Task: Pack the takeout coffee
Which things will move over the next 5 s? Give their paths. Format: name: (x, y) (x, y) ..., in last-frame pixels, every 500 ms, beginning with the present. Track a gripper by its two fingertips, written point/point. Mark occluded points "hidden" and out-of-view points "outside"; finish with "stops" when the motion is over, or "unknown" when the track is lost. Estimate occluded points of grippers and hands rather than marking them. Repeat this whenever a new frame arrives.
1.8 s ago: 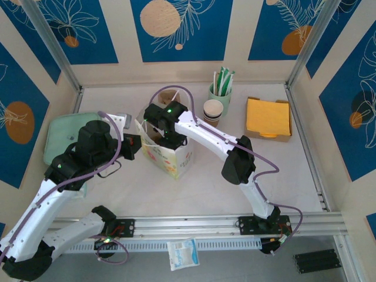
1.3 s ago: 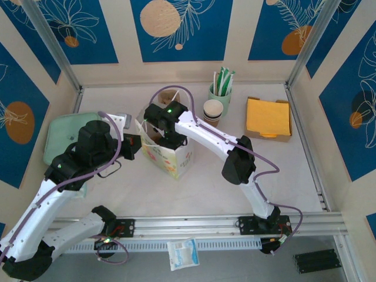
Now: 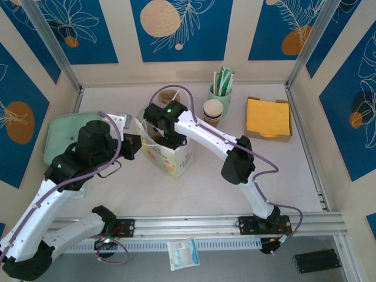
robot's right gripper: (171, 152)/(182, 141) (170, 152)/(182, 141) (168, 151)/(181, 138) (167, 149)/(181, 136) (166, 146)/(181, 133) (166, 143)/(181, 130) (166, 141)/(180, 129) (165, 141)/(179, 128) (166, 139)/(180, 128) (169, 139)/(180, 130) (170, 142)/(181, 133)

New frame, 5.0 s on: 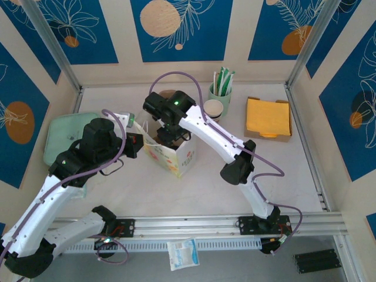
white printed paper bag: (167, 143) (167, 143) (169, 143) (170, 142) (173, 142) (175, 142) (178, 143) (180, 144) (181, 145) (179, 147) (179, 148)
black lidded coffee cup: (172, 150) (172, 150) hidden hidden hidden hidden (180, 147) (179, 147) (179, 144) (179, 139) (179, 130)
brown pulp cup carrier: (167, 146) (167, 146) hidden hidden hidden hidden hidden (184, 148) hidden (181, 151) (180, 152)
robot's right gripper: (170, 141)/(181, 133) (171, 144)/(181, 135) (171, 149)/(182, 139) (170, 152)/(182, 141) (171, 155)/(184, 143) (173, 158)/(185, 146) (173, 157)/(184, 147) (177, 153)/(182, 148) (171, 138)/(175, 135) (170, 128)/(174, 125) (172, 116)/(177, 115)

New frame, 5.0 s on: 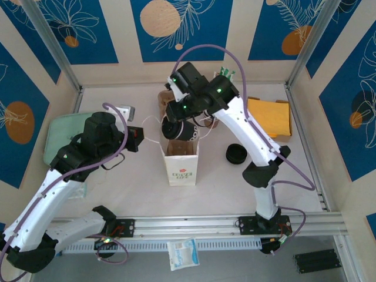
white printed paper bag: (179, 148) (174, 147) (168, 146) (162, 145) (157, 145) stops
black lidded coffee cup: (179, 130) (177, 110) (188, 122) (199, 134) (207, 144) (205, 146) (206, 152) stops
brown pulp cup carrier: (180, 152) (177, 152) (170, 151) (164, 150) (159, 150) stops
robot's left gripper: (143, 130)/(143, 130) (138, 128)/(138, 128) (126, 126)/(126, 126) (122, 126)/(123, 126) (124, 126)/(124, 126) (126, 126)/(127, 126) stops
robot's right gripper: (172, 115)/(177, 113) (178, 91)/(183, 91) (218, 78)/(222, 80) (221, 119)/(224, 122) (213, 131)/(216, 133) (211, 134)/(214, 135) (211, 139)/(216, 142) (213, 136)/(224, 142) (199, 136)/(216, 135) (204, 149)/(222, 143) (202, 149)/(219, 143)

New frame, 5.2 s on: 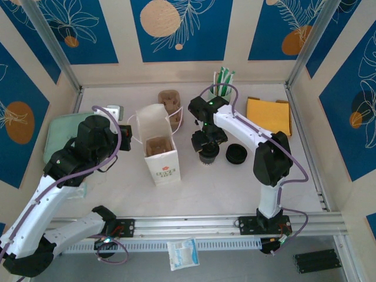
white printed paper bag: (158, 145) (158, 145) (158, 145) (159, 146) (159, 146) (159, 146) (159, 146) (160, 146) (165, 147) (169, 148) (167, 150)
black lidded coffee cup: (208, 152) (208, 150) (207, 143) (206, 135) (204, 113) (189, 97) (168, 113) (158, 135) (163, 140) (169, 139) (168, 146)
brown pulp cup carrier: (160, 150) (160, 150) (160, 151) (160, 151) (160, 151) (160, 151) (160, 151) (161, 152) (165, 152) (168, 151) hidden
robot's left gripper: (129, 126)/(129, 126) (129, 126)/(129, 126) (129, 126)/(129, 126) (129, 127)/(130, 127) (130, 128)/(131, 128) (130, 129)/(130, 129) (130, 129)/(130, 129) (129, 129)/(129, 129) (131, 132)/(132, 132) (140, 136)/(140, 136) (140, 139)/(140, 139)
robot's right gripper: (202, 150)/(219, 143) (202, 149)/(218, 143) (204, 150)/(217, 145) (204, 146)/(217, 141) (202, 111)/(218, 107) (194, 93)/(211, 89) (163, 115)/(179, 108) (156, 139)/(169, 130) (163, 140)/(175, 131) (166, 141)/(178, 132) (163, 149)/(175, 140)

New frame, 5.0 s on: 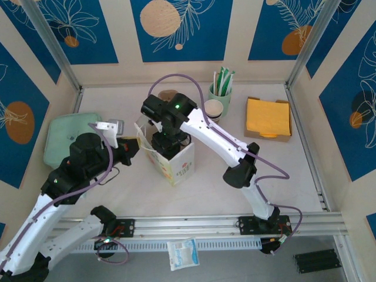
robot's right gripper: (163, 150)/(175, 141) (165, 152)/(177, 144) (166, 159)/(177, 150) (172, 162)/(184, 153) stops

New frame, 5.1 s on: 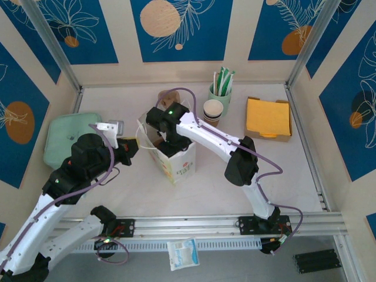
robot's right gripper: (172, 159)/(184, 152) (172, 159)/(184, 152) (173, 159)/(185, 153) (174, 161)/(185, 154) (174, 161)/(185, 154) (174, 161)/(185, 154) (174, 161)/(185, 154) (171, 161)/(185, 153) (166, 157)/(182, 148) (164, 154)/(181, 144) (166, 159)/(185, 148)

